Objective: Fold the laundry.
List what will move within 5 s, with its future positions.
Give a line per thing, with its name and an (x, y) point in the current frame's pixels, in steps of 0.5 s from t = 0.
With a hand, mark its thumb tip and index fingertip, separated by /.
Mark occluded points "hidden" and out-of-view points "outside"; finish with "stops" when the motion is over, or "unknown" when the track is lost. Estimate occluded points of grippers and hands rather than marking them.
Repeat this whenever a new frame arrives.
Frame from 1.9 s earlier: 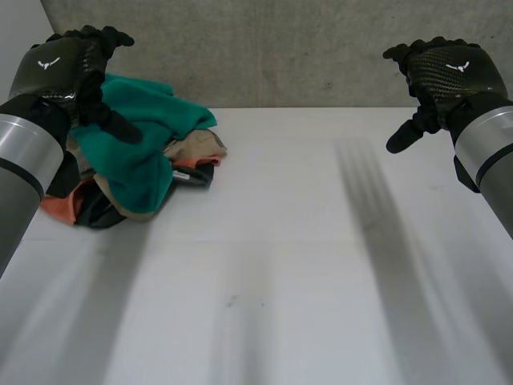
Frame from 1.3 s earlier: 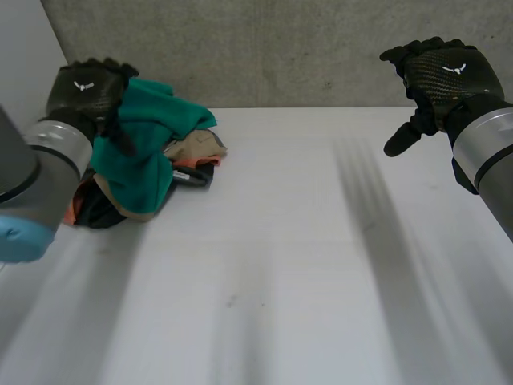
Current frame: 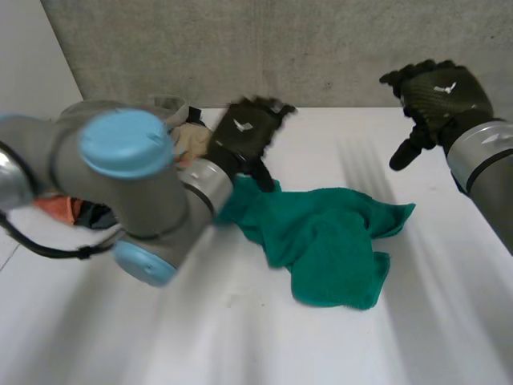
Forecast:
green towel: (311, 237) (309, 236) (309, 236) (309, 236) (309, 236) (312, 222) (317, 194) (277, 206) (271, 207) (262, 209) (245, 229)
gray towel: (116, 133) (116, 133) (95, 122) (80, 125) stops
tan garment: (156, 168) (156, 168) (128, 152) (124, 140) (111, 159) stops
orange cloth: (120, 184) (120, 184) (104, 175) (98, 172) (95, 178) stops
black garment: (140, 186) (140, 186) (132, 167) (122, 172) (116, 176) stops
left robot hand: (269, 188)/(292, 110) (178, 189)/(191, 129) (131, 167)/(138, 146) (123, 166)/(132, 105) (231, 230)/(256, 175) (233, 204)/(247, 179) (223, 191)/(238, 164) (221, 189)/(236, 160) (224, 171)/(240, 140) (204, 170)/(217, 143) (181, 176)/(191, 149)
right robot hand: (394, 165)/(382, 79) (320, 256)/(293, 189) (327, 255)/(298, 190) (338, 229)/(307, 156) (378, 278)/(352, 205) (377, 218)/(363, 190) (415, 128)/(402, 104) (357, 147)/(341, 74) (275, 276)/(271, 223) (269, 256)/(259, 213) (236, 277)/(210, 201)

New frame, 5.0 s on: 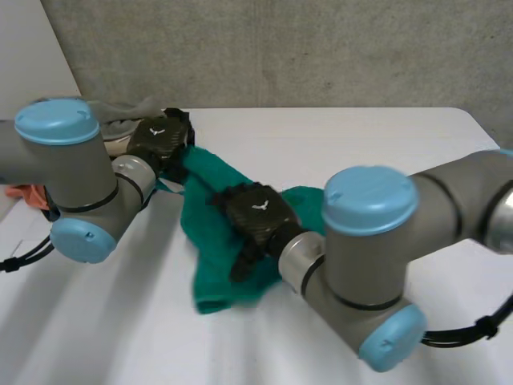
green towel: (245, 229) (244, 235) (244, 232) (259, 220) (291, 196) (315, 151) (307, 67) (301, 151) (297, 189) (293, 195) (290, 197)
left robot hand: (181, 176)/(191, 149) (166, 199)/(178, 151) (185, 257)/(196, 223) (188, 269)/(199, 243) (175, 231)/(185, 205) (164, 201)/(175, 175) outside (168, 230)/(181, 205) (164, 229)/(177, 201) (149, 242)/(161, 212) (147, 247)/(158, 219)
right robot hand: (236, 277)/(210, 201) (327, 233)/(296, 161) (348, 258)/(316, 187) (379, 234)/(349, 176) (420, 158)/(398, 124) (453, 98)/(436, 82) outside (417, 213)/(414, 189) (426, 219)/(422, 199) (438, 222)/(432, 205) (440, 223)/(434, 207)

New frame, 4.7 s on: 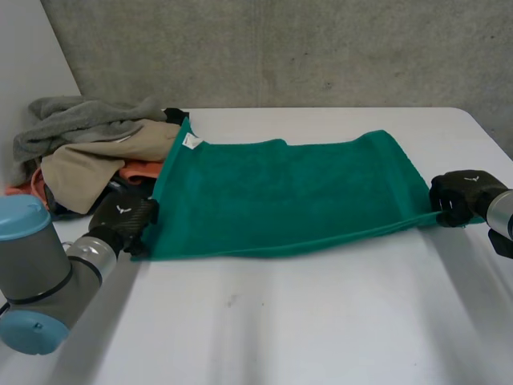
green towel: (290, 197) (290, 197) (293, 199) (305, 211) (317, 224) (322, 231) (316, 230) (344, 232) (352, 239) (315, 240) (305, 243)
left robot hand: (141, 251)/(153, 221) (152, 243)/(162, 218) (161, 235)/(170, 213) (164, 224)/(174, 202) (168, 212)/(179, 191) (170, 210)/(184, 178) (171, 221)/(191, 162) (170, 225)/(190, 155) (163, 227)/(185, 153) (174, 226)/(197, 149) (201, 212)/(223, 130)
right robot hand: (441, 221)/(435, 205) (440, 224)/(433, 208) (441, 225)/(434, 209) (455, 218)/(443, 199) (469, 210)/(453, 189) (480, 220)/(459, 190) (485, 257)/(459, 209) (488, 217)/(474, 197) (382, 204)/(368, 180) (256, 247)/(241, 208) (280, 247)/(253, 190)

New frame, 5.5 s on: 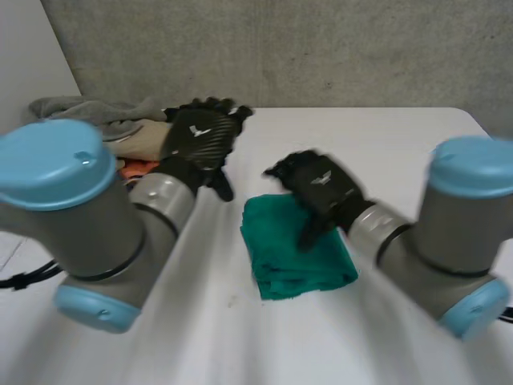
green towel: (296, 246) (295, 246) (294, 246) (304, 229) (379, 180) (470, 147) (473, 153) (475, 159) stops
gray towel: (84, 125) (84, 125) (84, 125) (84, 125) (84, 125) (85, 125) (85, 125) (86, 125) (153, 165) (264, 230) (307, 257)
tan garment: (111, 159) (111, 159) (111, 159) (111, 159) (111, 159) (111, 159) (111, 159) (111, 159) (109, 155) (105, 150) (104, 148)
left robot hand: (228, 197)/(248, 111) (262, 208)/(300, 123) (296, 218)/(351, 134) (312, 224)/(376, 139) (307, 217)/(370, 131) (273, 204)/(325, 124) (193, 181)/(226, 123) (114, 158)/(128, 121) (148, 176)/(165, 133) (258, 220)/(293, 153) (276, 234)/(310, 171)
right robot hand: (304, 246)/(266, 172) (319, 267)/(288, 194) (335, 288)/(310, 215) (345, 258)/(331, 203) (414, 182)/(408, 155) (487, 163)/(482, 133) (463, 199)/(446, 153) (439, 235)/(410, 173) (431, 242)/(398, 172) (435, 230)/(403, 157) (404, 251)/(373, 184)

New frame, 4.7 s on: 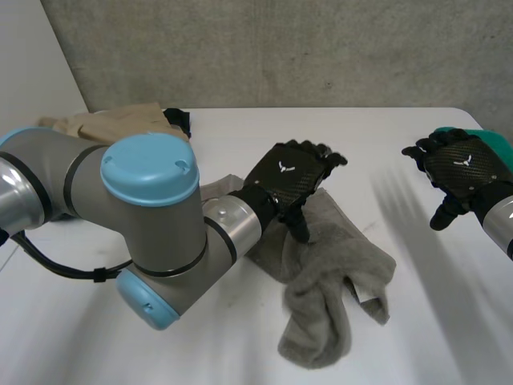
gray towel: (309, 257) (307, 257) (305, 258) (309, 260) (321, 168) (318, 198) (313, 216) (309, 207) (314, 109) (308, 135) (318, 235)
left robot hand: (302, 238)/(344, 161) (259, 231)/(288, 178) (215, 224)/(232, 194) (230, 224)/(248, 205) (197, 152)/(213, 128) (211, 185)/(228, 160) (217, 205)/(233, 177) (183, 192)/(196, 165) (147, 107)/(157, 83) (157, 106)/(169, 80) (191, 197)/(204, 169)
right robot hand: (436, 225)/(405, 152) (383, 268)/(352, 206) (330, 311)/(298, 261) (333, 305)/(303, 265) (417, 152)/(401, 124) (410, 222)/(385, 172) (409, 256)/(380, 197) (439, 172)/(425, 148) outside (460, 104)/(452, 88) (435, 134)/(430, 117)

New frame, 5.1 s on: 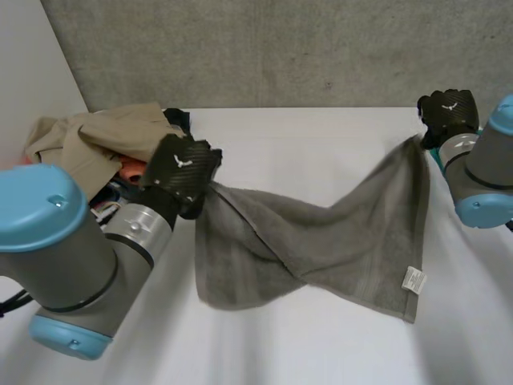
gray towel: (321, 244) (317, 245) (317, 245) (316, 244) (313, 241) (307, 237) (305, 214) (310, 161) (306, 160) (294, 194) (287, 215)
left robot hand: (197, 210)/(211, 183) (203, 218)/(217, 189) (203, 217)/(217, 188) (200, 215)/(215, 185) (196, 214)/(212, 184) (197, 219)/(212, 189) (193, 212)/(208, 183) (183, 187)/(198, 159) (172, 205)/(186, 176) (160, 252)/(173, 222) (152, 280)/(165, 249)
right robot hand: (427, 144)/(422, 127) (413, 251)/(394, 195) (382, 281)/(368, 234) (369, 292)/(354, 248) (381, 271)/(362, 227) (392, 244)/(378, 214) (405, 205)/(393, 184) (419, 149)/(407, 127) (420, 153)/(408, 132) (413, 196)/(401, 178) (409, 222)/(397, 205)

